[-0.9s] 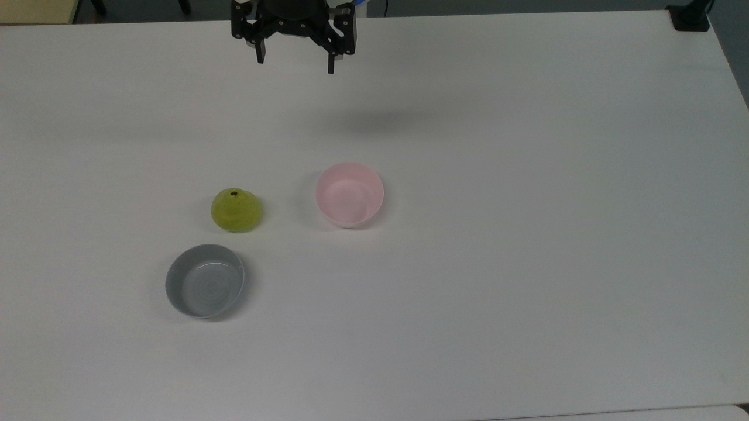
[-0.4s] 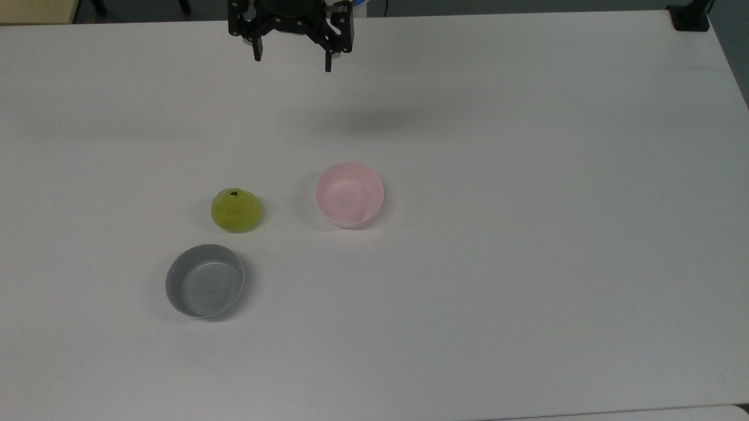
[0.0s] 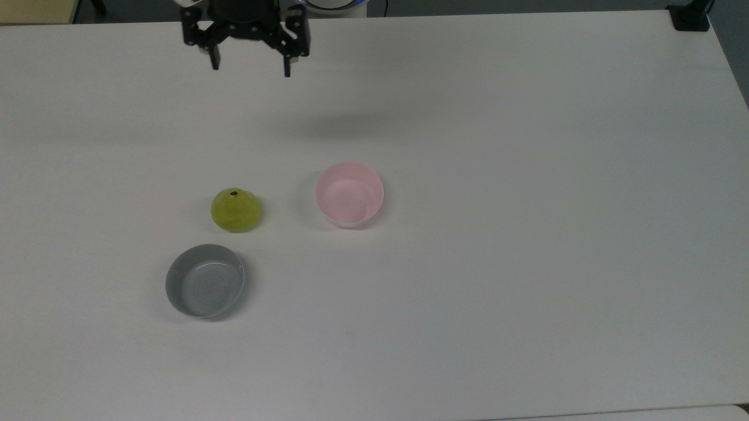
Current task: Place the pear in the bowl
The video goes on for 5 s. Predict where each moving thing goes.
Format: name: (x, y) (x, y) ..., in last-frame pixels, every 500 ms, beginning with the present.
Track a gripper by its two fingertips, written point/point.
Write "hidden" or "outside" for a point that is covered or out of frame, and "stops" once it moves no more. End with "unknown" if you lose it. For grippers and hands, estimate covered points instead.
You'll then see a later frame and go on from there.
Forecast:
green pear: (236, 210) (236, 210) (236, 210) (236, 210) (235, 211) (231, 200) (269, 161) (341, 154) (349, 168) (349, 185) (353, 188)
gripper: (221, 65)/(285, 72) (196, 135)/(256, 138) (205, 183)/(261, 186) (211, 203)/(264, 205) (211, 208)/(257, 210) (199, 196)/(246, 199) (245, 154)/(294, 158) (322, 148)/(369, 150) (325, 168)/(370, 169) (327, 181)/(371, 181) (326, 186)/(374, 186)

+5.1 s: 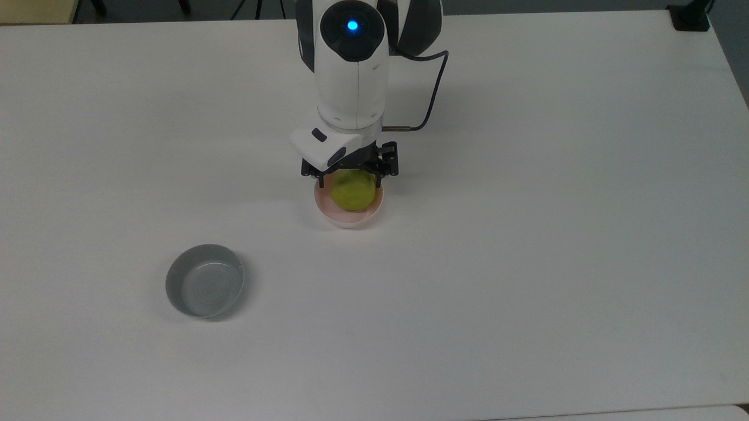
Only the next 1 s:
gripper: (324, 186)/(375, 186) (316, 169)/(370, 171) (272, 89)/(333, 97)

